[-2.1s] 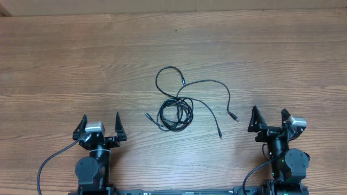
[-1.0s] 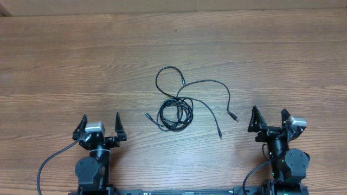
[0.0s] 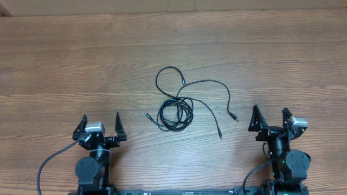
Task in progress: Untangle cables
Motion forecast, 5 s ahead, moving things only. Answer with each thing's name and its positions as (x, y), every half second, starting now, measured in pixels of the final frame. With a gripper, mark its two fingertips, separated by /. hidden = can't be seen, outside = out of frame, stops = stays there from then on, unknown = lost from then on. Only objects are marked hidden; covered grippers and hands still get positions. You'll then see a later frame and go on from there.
robot's left gripper: (87, 116)/(117, 113) (87, 116)/(117, 113) (87, 116)/(117, 113) (87, 116)/(117, 113) (87, 116)/(117, 113) (87, 116)/(117, 113) (87, 116)/(117, 113) (87, 116)/(117, 113) (79, 111)/(111, 108) (27, 119)/(76, 110) outside/(30, 44)
robot's right gripper: (257, 106)/(283, 109) (268, 100)/(297, 100) (299, 96)/(333, 102) (318, 45)/outside outside (275, 10)/(309, 15) (270, 2)/(302, 7) (266, 14)/(295, 22) (262, 35)/(288, 47) (265, 31)/(292, 43) (266, 26)/(293, 39)

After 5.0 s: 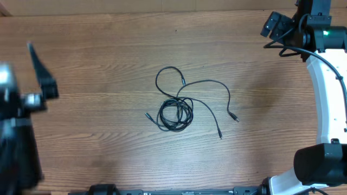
robot's left gripper: outside/(30, 44) outside/(89, 1) (129, 21)/(149, 33) (160, 37)/(178, 52) (115, 32)/(139, 44) (90, 38)/(116, 46) (90, 39)/(116, 46) (90, 39)/(116, 46) (90, 39)/(116, 46) (90, 38)/(116, 45) (89, 35)/(116, 43)
robot's right gripper: (266, 26)/(293, 39) (261, 27)/(287, 40) (258, 42)/(284, 53) (230, 50)/(250, 65) (182, 77)/(206, 86) (173, 99)/(198, 109) (172, 115)/(193, 122) (175, 114)/(190, 119) (178, 101)/(194, 107) (180, 101)/(190, 104) (179, 100)/(187, 104)

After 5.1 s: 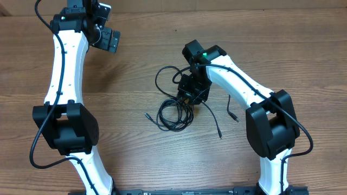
black cable with silver tip: (172, 101) (172, 101) (172, 101) (179, 90) (191, 74) (206, 51) (213, 57) (245, 72) (282, 84) (293, 87) (292, 87)
black cable with USB plug: (176, 114) (176, 114) (177, 114) (192, 96) (215, 69) (239, 36) (246, 43) (278, 70) (308, 87) (311, 78) (309, 71)
robot's left gripper: (89, 35)/(116, 43) (89, 35)/(116, 43) (89, 35)/(116, 43) (89, 34)/(116, 42) (93, 32)/(120, 38) (106, 24)/(132, 29) (118, 21)/(144, 26) (126, 19)/(153, 23) (127, 17)/(154, 21) (131, 15)/(157, 19) (139, 15)/(164, 19)
robot's right gripper: (179, 100)/(187, 104) (180, 104)/(186, 107) (181, 106)/(181, 106) (184, 102)/(185, 102) (233, 14)/(233, 14) outside outside outside outside outside outside

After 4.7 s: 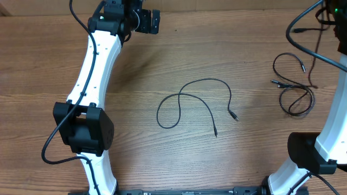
black cable with USB plug: (309, 72) (309, 70) (311, 88) (311, 97) (315, 95) (316, 94) (316, 94) (316, 94) (313, 99) (318, 106) (315, 106)
robot's left gripper: (134, 15)/(160, 19) (139, 15)/(164, 19) (139, 15)/(164, 19) (139, 17)/(164, 21) (139, 18)/(164, 21) (138, 17)/(163, 20) (127, 18)/(153, 20) (118, 18)/(145, 20) (119, 18)/(145, 20) (122, 18)/(148, 20) (123, 19)/(149, 19)
robot's right gripper: outside outside outside outside outside outside (279, 43)/(300, 65) (268, 58)/(276, 82) (303, 77)/(304, 101) (317, 84)/(318, 108) (311, 93)/(313, 111)

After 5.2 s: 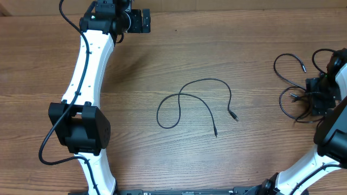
black cable with silver tip: (293, 89) (293, 89) (293, 89) (294, 90) (294, 90) (294, 90) (294, 90) (295, 87) (301, 71) (308, 45) (306, 26)
black cable with USB plug: (314, 106) (314, 106) (314, 106) (314, 106) (315, 106) (315, 106) (315, 106) (314, 105) (320, 95) (325, 82) (320, 79)
robot's left gripper: (124, 19)/(150, 19) (124, 19)/(150, 19) (125, 19)/(151, 19) (125, 19)/(151, 19) (125, 19)/(151, 19) (125, 20)/(151, 19) (126, 20)/(152, 19) (126, 20)/(152, 19) (126, 20)/(152, 19) (126, 20)/(152, 19) (133, 20)/(158, 21)
robot's right gripper: (309, 94)/(313, 116) (307, 94)/(319, 116) (309, 87)/(321, 109) (301, 86)/(321, 103) (294, 88)/(317, 100) (298, 82)/(311, 104) (303, 82)/(295, 103) (301, 86)/(299, 91) (303, 75)/(303, 75) (319, 32)/(319, 32) (322, 7)/(323, 7)

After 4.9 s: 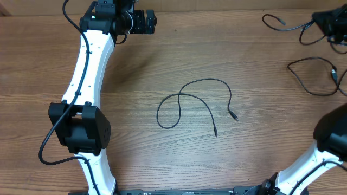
black cable with silver tip: (304, 30) (313, 16) (325, 59) (335, 93) hidden (344, 132) (343, 132) (342, 132) (341, 132) (341, 131) hidden
robot's left gripper: (131, 20)/(156, 20) (142, 29)/(163, 31) (147, 24)/(166, 27) (148, 19)/(167, 22) (148, 19)/(168, 21) (148, 19)/(168, 20) (148, 20)/(168, 19) (149, 20)/(168, 19) (150, 20)/(169, 19) (136, 6)/(158, 6) outside
robot's right gripper: (315, 16)/(315, 16) outside (325, 31)/(325, 31) outside outside outside outside outside outside (263, 49)/(290, 59) (240, 89)/(266, 93)

